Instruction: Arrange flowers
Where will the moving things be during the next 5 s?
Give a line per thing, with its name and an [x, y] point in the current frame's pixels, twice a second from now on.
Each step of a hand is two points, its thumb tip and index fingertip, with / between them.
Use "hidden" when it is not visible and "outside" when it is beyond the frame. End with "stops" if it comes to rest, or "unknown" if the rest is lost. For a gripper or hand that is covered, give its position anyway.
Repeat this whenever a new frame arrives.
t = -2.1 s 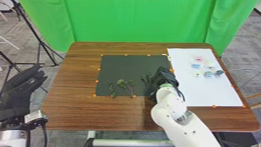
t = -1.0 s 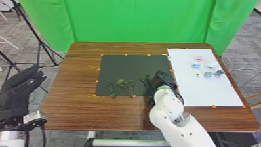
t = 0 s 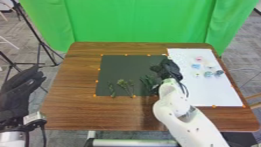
white flower: [197, 75] hidden hidden hidden hidden hidden hidden hidden hidden [125, 63] [106, 77]
left robot hand: [34, 81]/[38, 66] [34, 83]/[43, 71] [35, 83]/[44, 71] [36, 82]/[44, 70] [36, 80]/[44, 68] [36, 80]/[44, 68] [37, 79]/[45, 67] [33, 80]/[41, 68] [28, 81]/[36, 69] [23, 82]/[32, 71] [28, 78]/[37, 67]
right robot hand: [150, 69]/[160, 65] [164, 56]/[174, 49] [179, 64]/[187, 57] [188, 70]/[195, 65] [191, 74]/[197, 69] [192, 74]/[197, 71] [193, 74]/[196, 71] [174, 72]/[176, 68] [150, 69]/[151, 64] [126, 66]/[126, 60] [107, 78]/[105, 73]

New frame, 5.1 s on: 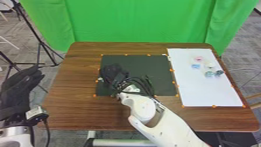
white flower: [102, 79] [103, 84] [106, 82] [105, 85] [104, 88] [105, 88] hidden hidden [107, 86] stops
left robot hand: [29, 78]/[38, 66] [36, 71]/[45, 60] [39, 70]/[47, 58] [40, 69]/[49, 58] [40, 69]/[48, 58] [41, 71]/[49, 59] [41, 72]/[49, 60] [42, 72]/[50, 61] [33, 78]/[40, 65] [35, 80]/[43, 69] [40, 78]/[48, 66]
right robot hand: [104, 81]/[101, 76] [104, 85]/[101, 80] [106, 83]/[104, 78] [105, 85]/[102, 80] [104, 87]/[102, 82] [105, 88]/[103, 82] [104, 85]/[101, 78] [103, 84]/[101, 75] [104, 80]/[102, 71] [134, 58]/[138, 47] [176, 56]/[183, 48]

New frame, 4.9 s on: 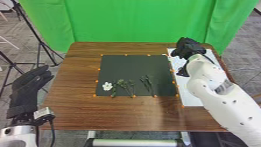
right robot hand: [171, 54]/[178, 45] [195, 65]/[203, 57] [202, 69]/[212, 63] [203, 72]/[211, 66] [203, 74]/[211, 69] [204, 75]/[208, 71] [204, 74]/[208, 71] [200, 65]/[204, 62] [177, 55]/[180, 50] [153, 62]/[155, 58] [130, 70]/[131, 65]

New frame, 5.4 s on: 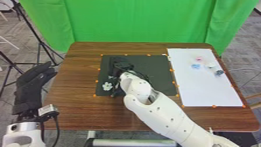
light blue flower: [113, 76] [115, 76] [117, 76] [114, 78] [111, 79] [111, 79] [113, 78] [115, 78] [113, 78] [109, 78] [108, 78]
left robot hand: [43, 75]/[51, 63] [45, 73]/[53, 61] [47, 71]/[54, 60] [48, 71]/[55, 60] [49, 72]/[56, 60] [49, 72]/[57, 61] [49, 72]/[56, 61] [49, 72]/[56, 61] [49, 72]/[56, 61] [49, 73]/[56, 61] [45, 77]/[53, 66]
right robot hand: [112, 76]/[111, 71] [114, 76]/[114, 71] [116, 76]/[115, 71] [114, 77]/[114, 73] [112, 78]/[113, 73] [112, 78]/[113, 73] [114, 78]/[114, 72] [114, 77]/[114, 71] [113, 76]/[112, 70] [112, 75]/[111, 68] [120, 69]/[120, 60]

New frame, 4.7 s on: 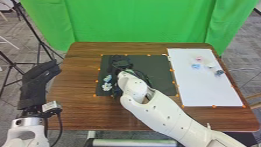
left robot hand: [49, 73]/[56, 61] [43, 80]/[51, 69] [40, 86]/[48, 75] [49, 86]/[55, 74] [49, 84]/[56, 72] stops
right robot hand: [112, 75]/[111, 67] [125, 64]/[127, 56] [143, 56]/[148, 47] [177, 57]/[185, 49] [197, 62]/[206, 54] [205, 65]/[214, 58] [214, 69]/[222, 62] [212, 71]/[220, 65] [211, 74]/[218, 69] [212, 76]/[216, 71] [211, 73]/[215, 70]

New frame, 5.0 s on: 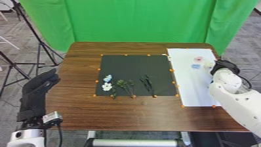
dark blue-green flower: hidden [198, 65] [171, 70] [144, 74] [127, 80] [120, 85] hidden hidden hidden hidden hidden
left robot hand: [49, 82]/[56, 70] [49, 83]/[55, 71] [48, 83]/[55, 71] [47, 83]/[54, 71] [48, 82]/[55, 69] [51, 80]/[57, 68] [52, 79]/[59, 67] stops
right robot hand: [211, 73]/[215, 70] [196, 65]/[199, 61] [169, 69]/[170, 65] [142, 73]/[141, 68] [126, 79]/[124, 74] [118, 84]/[116, 79] [119, 79]/[116, 73] [121, 76]/[118, 69] [119, 79]/[115, 70] [118, 80]/[114, 71] [117, 80]/[113, 71]

